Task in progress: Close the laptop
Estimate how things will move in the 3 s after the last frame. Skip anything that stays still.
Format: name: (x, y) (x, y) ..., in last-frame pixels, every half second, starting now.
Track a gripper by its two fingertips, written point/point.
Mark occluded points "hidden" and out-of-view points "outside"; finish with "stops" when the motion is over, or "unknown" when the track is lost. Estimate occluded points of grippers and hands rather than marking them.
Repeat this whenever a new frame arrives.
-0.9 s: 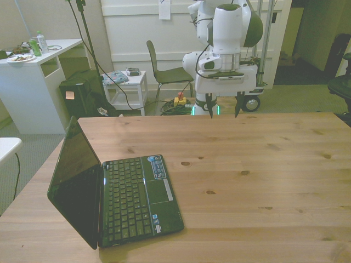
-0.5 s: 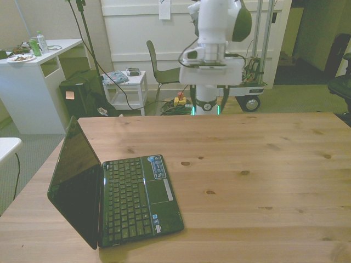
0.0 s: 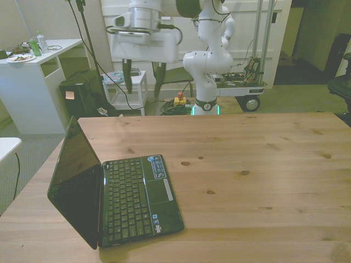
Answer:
black laptop: (114, 191) (114, 191) (114, 191) (114, 191) (114, 191) (127, 194) (138, 199)
gripper: (134, 91)/(158, 95) (76, 82)/(98, 87) (38, 88)/(54, 94) (35, 104)/(53, 110) (46, 116)/(56, 120) (79, 141)/(80, 141) (166, 186)/(166, 186)

